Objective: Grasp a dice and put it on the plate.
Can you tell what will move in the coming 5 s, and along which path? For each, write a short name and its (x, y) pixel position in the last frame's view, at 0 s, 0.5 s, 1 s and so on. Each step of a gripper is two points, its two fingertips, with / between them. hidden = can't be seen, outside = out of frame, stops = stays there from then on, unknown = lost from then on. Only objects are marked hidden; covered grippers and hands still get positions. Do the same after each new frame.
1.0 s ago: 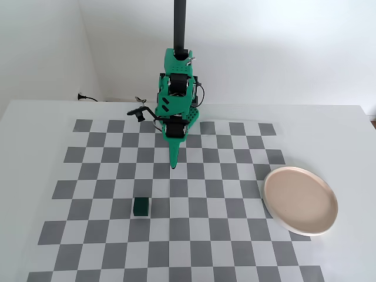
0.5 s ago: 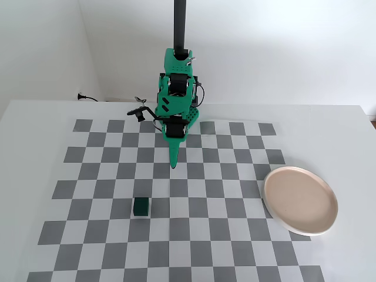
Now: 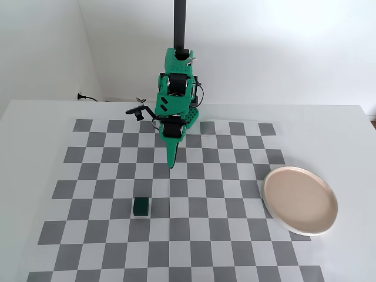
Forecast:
dark green cube: (141, 207) (141, 207) (141, 207) (141, 207) (141, 207) (141, 207) (141, 207) (142, 206) (145, 203) (177, 184) (223, 162)
gripper: (170, 169)/(170, 169) (166, 171)/(166, 171) (159, 170)/(159, 170) (151, 172)/(178, 177) (128, 190)/(154, 198) (124, 199)/(148, 208) (130, 205)/(154, 212) (130, 211)/(152, 217) (130, 210)/(141, 213) (165, 195)/(178, 195) (219, 168)/(230, 165)

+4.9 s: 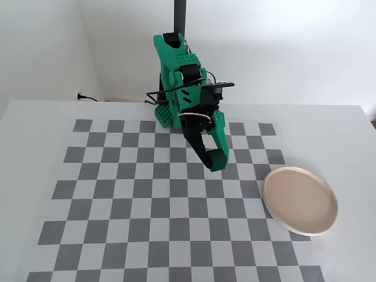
dark green cube: (217, 160) (246, 168) (275, 177) (298, 186) (301, 196) (303, 206) (305, 212) stops
gripper: (211, 169)/(223, 166) (254, 161)/(263, 156) (287, 171)/(293, 163) (294, 195)/(300, 187) (294, 197)/(303, 186) (291, 177)/(299, 168) (262, 141)/(262, 141) (211, 148)/(211, 148) (190, 162)/(190, 162) (180, 172)/(180, 172) (174, 169)/(174, 169)

